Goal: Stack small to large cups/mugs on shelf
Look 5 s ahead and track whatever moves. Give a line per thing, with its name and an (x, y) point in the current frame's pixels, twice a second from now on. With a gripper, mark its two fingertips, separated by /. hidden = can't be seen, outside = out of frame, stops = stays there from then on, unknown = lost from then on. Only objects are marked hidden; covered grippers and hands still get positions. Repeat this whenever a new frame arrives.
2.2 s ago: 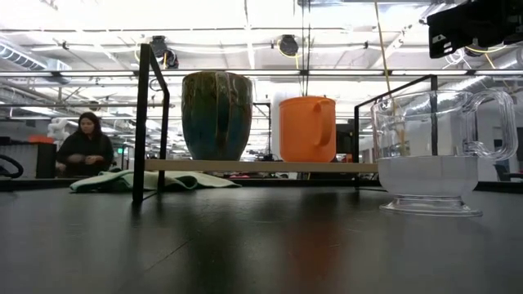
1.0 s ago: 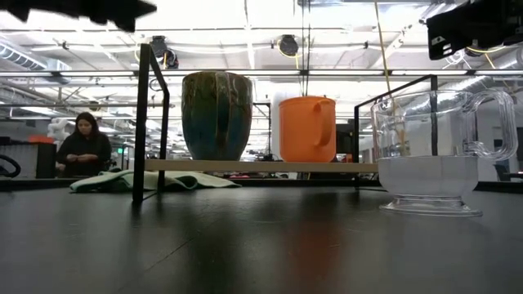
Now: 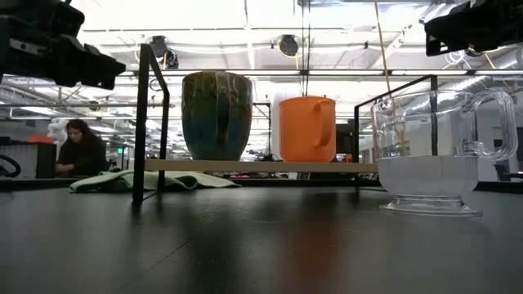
clear plastic footed mug: (435, 150) (435, 150) (435, 150) (435, 150) (435, 150) (435, 150) (435, 150) (441, 149) (447, 149) (438, 131) (405, 104)
left gripper: (126, 66)/(123, 69) (123, 72)/(120, 75) (123, 73)/(120, 77) (123, 76)/(121, 79) (125, 79)/(122, 83) stops
right gripper: (424, 26)/(429, 29) (421, 13)/(427, 18) (390, 38)/(398, 41) (372, 64)/(388, 62) (376, 94)/(404, 80) (378, 107)/(414, 91) (387, 127)/(422, 120) (390, 131)/(415, 127) (391, 124)/(406, 122) (381, 108)/(387, 107) (362, 84)/(366, 85)

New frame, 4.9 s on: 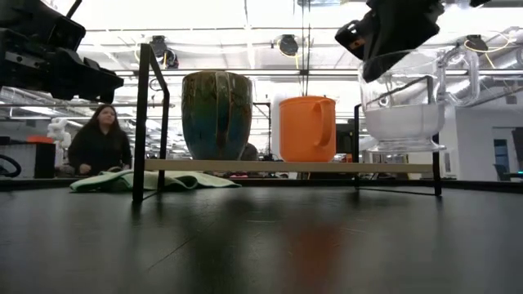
clear plastic footed mug: (411, 100) (380, 123) (380, 124) (379, 125) (379, 127) (375, 132) (367, 134) (364, 134) stops
left gripper: (124, 80)/(122, 83) (123, 81)/(121, 84) (123, 82)/(121, 85) (123, 83)/(121, 86) (123, 84)/(121, 87) (123, 84)/(121, 87) (123, 84)/(121, 87) (123, 85)/(121, 89) (126, 86)/(124, 89) (130, 87)/(127, 90) (133, 87)/(130, 90)
right gripper: (364, 81)/(369, 82) (350, 99)/(355, 100) (353, 102)/(358, 103) (357, 105)/(362, 106) (360, 108)/(365, 109) (355, 114)/(360, 116) (350, 118)/(355, 119) (347, 120)/(353, 121) (355, 100)/(360, 101) (366, 74)/(371, 76) (376, 49)/(381, 51)

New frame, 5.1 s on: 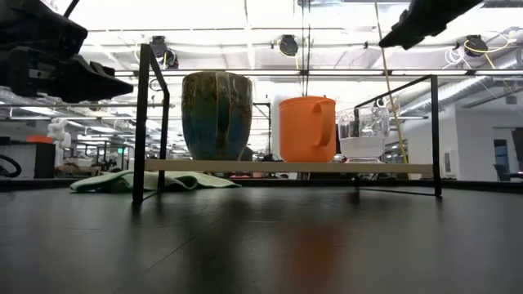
right gripper: (378, 44)/(383, 46) (391, 50)/(396, 52) (404, 56)/(408, 58) (405, 60)/(409, 63) (415, 63)/(419, 65) (430, 60)/(434, 63) (434, 57)/(438, 59) (432, 49)/(435, 51) (433, 38)/(437, 42) stops

